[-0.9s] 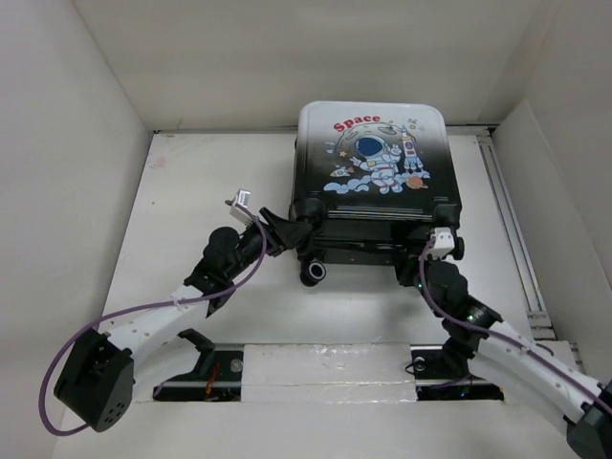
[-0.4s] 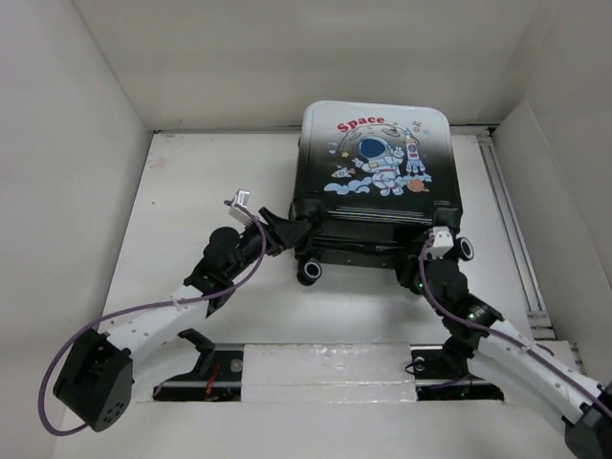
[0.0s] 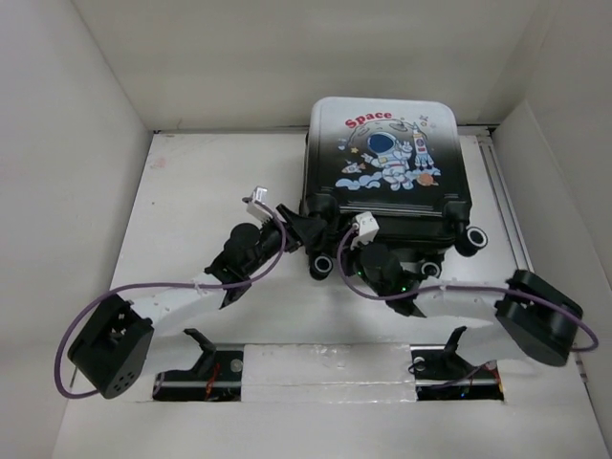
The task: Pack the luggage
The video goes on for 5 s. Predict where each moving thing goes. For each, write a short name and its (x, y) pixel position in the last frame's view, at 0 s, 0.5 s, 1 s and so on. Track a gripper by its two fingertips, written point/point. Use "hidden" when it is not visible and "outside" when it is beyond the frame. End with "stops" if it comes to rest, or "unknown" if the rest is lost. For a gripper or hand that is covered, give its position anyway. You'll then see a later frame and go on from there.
robot's left gripper: (318, 226)/(327, 222) (311, 211)/(321, 205) (293, 208)/(309, 203) (281, 252)/(286, 251) (311, 259)/(321, 259) (310, 242)/(322, 242) (303, 239)/(321, 239) (313, 230)/(319, 230) (313, 229)/(316, 230) (312, 230)/(315, 230) (304, 227)/(307, 227)
robot's right gripper: (330, 250)/(331, 250) (295, 236)/(297, 236) (295, 265)/(310, 255) (319, 274)/(341, 262) (327, 248)/(350, 237) (325, 251)/(347, 239) (325, 250)/(347, 238) (328, 251)/(349, 239) (327, 236)/(352, 228) (302, 222)/(327, 216) (312, 219)/(328, 216)

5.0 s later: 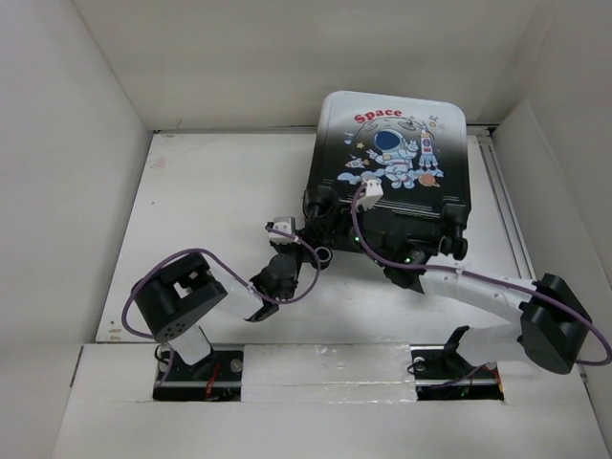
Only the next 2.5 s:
black and white astronaut suitcase: (389, 177) (393, 184) (383, 195) (373, 206) (366, 212) (363, 212)
robot's left gripper: (304, 227)/(307, 227) (302, 227)/(305, 228) (313, 219)/(315, 219) (223, 199)/(249, 178) (199, 213)/(219, 196) (228, 212)/(250, 204)
robot's right gripper: (312, 219)/(328, 216) (334, 244)/(349, 237) (345, 249)/(359, 240) (314, 257)/(327, 244) (271, 285)/(291, 258) (338, 258)/(361, 231)

